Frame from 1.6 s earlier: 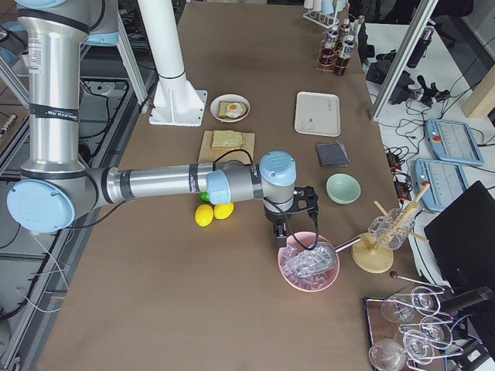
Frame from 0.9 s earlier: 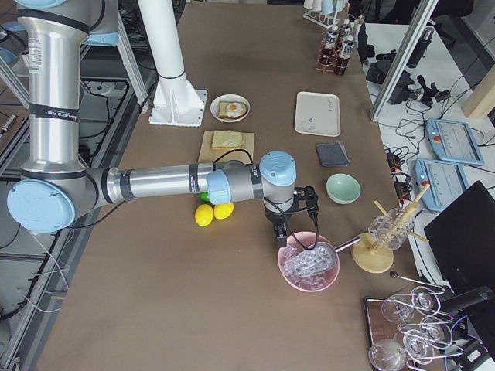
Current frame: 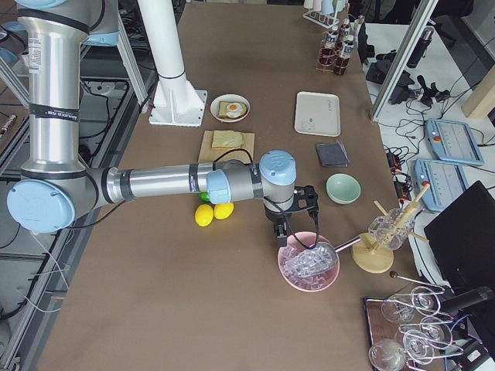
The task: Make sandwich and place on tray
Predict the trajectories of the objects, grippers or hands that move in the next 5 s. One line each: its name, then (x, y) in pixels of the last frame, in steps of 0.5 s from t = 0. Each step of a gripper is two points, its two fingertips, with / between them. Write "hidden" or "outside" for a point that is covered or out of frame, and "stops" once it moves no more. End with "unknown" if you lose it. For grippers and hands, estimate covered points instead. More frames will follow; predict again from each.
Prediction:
robot's left gripper: outside outside outside outside outside/(288, 2) (287, 5)/(287, 10) (281, 17)/(283, 21) stops
robot's right gripper: (277, 217)/(281, 243) (277, 215)/(281, 241) (279, 212)/(284, 237) (283, 200)/(288, 224) (290, 163)/(294, 184) (278, 137)/(279, 156) (253, 117)/(253, 135) (240, 124)/(240, 141) (233, 134)/(234, 151) (230, 138)/(231, 154) (229, 141)/(230, 153)

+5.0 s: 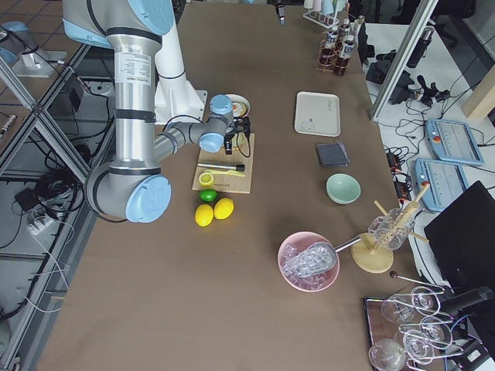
plain bread slice: (227, 140) (230, 133) (233, 127) (234, 119) (234, 108) (233, 105) stops
robot's left gripper: (281, 19)/(283, 23) (280, 19)/(282, 23) (280, 19)/(282, 23) (280, 20)/(282, 23) (280, 20)/(283, 23) (281, 19)/(284, 23) (281, 20)/(284, 24) (281, 20)/(283, 24) (281, 30)/(283, 33) (273, 53)/(276, 56) (254, 69)/(256, 72)
robot's right gripper: (229, 141)/(230, 153) (229, 147)/(229, 148) (232, 136)/(232, 137) (238, 118)/(238, 119) (238, 105)/(238, 106) (232, 107)/(232, 108) (230, 111)/(230, 112) (234, 102)/(234, 113) (250, 95)/(249, 113) (268, 103)/(266, 123) (274, 109)/(270, 130)

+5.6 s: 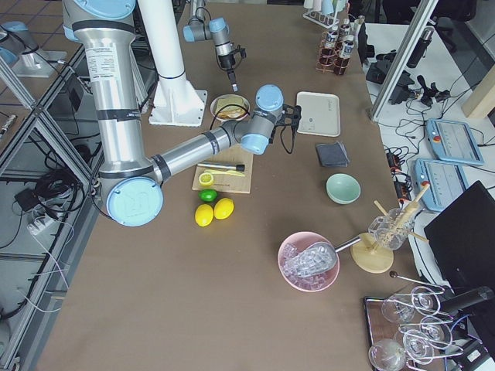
plain bread slice: (230, 106) (230, 106) (230, 106) (230, 105) (235, 103) (255, 96) (276, 88) (293, 92) (309, 99) (321, 105) (321, 106)
round white plate: (230, 108) (230, 108) (230, 108) (230, 108) (235, 106) (255, 99) (275, 92) (292, 95) (308, 102) (320, 108) (320, 108)
bread slice with fried egg: (231, 110) (231, 110) (231, 110) (231, 110) (236, 108) (256, 101) (276, 94) (293, 97) (310, 104) (322, 109) (322, 110)
robot's left gripper: (236, 87)/(236, 90) (231, 90)/(232, 94) (231, 92)/(231, 95) (231, 94)/(231, 96) (231, 94)/(231, 94) (237, 88)/(237, 88) (265, 81)/(265, 81) (291, 81)/(291, 81) (304, 92)/(304, 92) (308, 97)/(309, 97) (308, 97)/(310, 98)

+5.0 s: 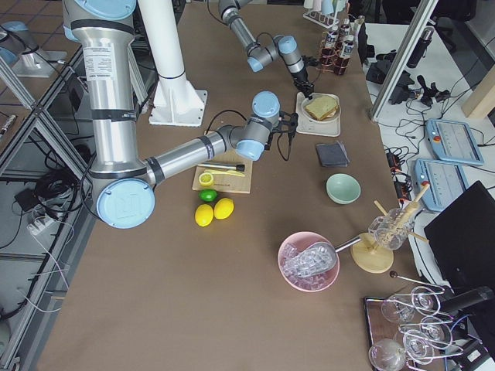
robot's left gripper: (308, 97)/(310, 97) (304, 88)/(313, 91) (291, 70)/(299, 74) (285, 38)/(289, 45) (289, 6)/(290, 14) outside outside outside stops
robot's right gripper: (272, 124)/(268, 145) (272, 124)/(268, 145) (274, 127)/(271, 147) (279, 147)/(278, 168) (285, 183)/(288, 203) (280, 207)/(284, 230) (266, 221)/(268, 247) stops

